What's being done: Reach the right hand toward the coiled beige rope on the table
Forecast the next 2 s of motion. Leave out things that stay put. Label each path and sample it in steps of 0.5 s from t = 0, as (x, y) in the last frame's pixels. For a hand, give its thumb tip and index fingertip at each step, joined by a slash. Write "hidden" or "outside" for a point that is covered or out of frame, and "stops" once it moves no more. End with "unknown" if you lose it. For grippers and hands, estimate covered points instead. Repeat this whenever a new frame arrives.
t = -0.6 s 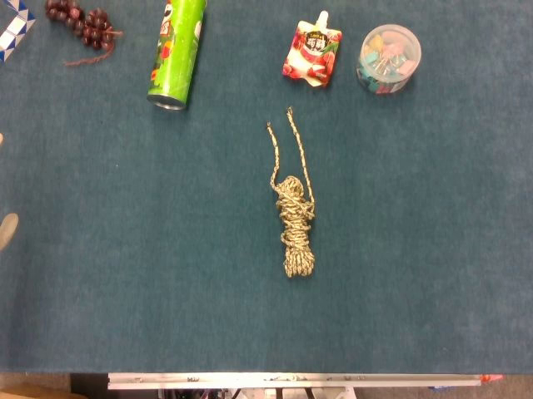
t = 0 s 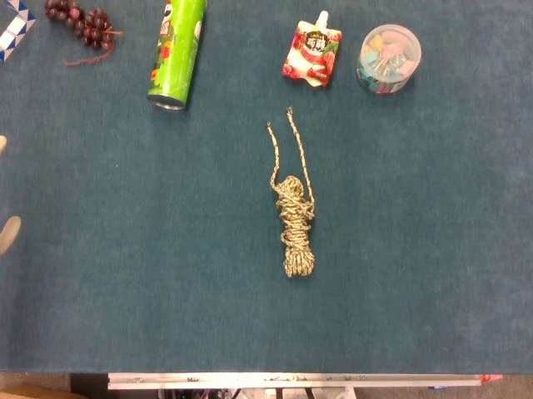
left robot hand: (15, 220)/(3, 140) (10, 221)/(0, 143) (5, 222)/(0, 145) stops
right robot hand: outside outside (419, 210)/(370, 172) (384, 232)/(327, 201) (379, 244)/(321, 214)

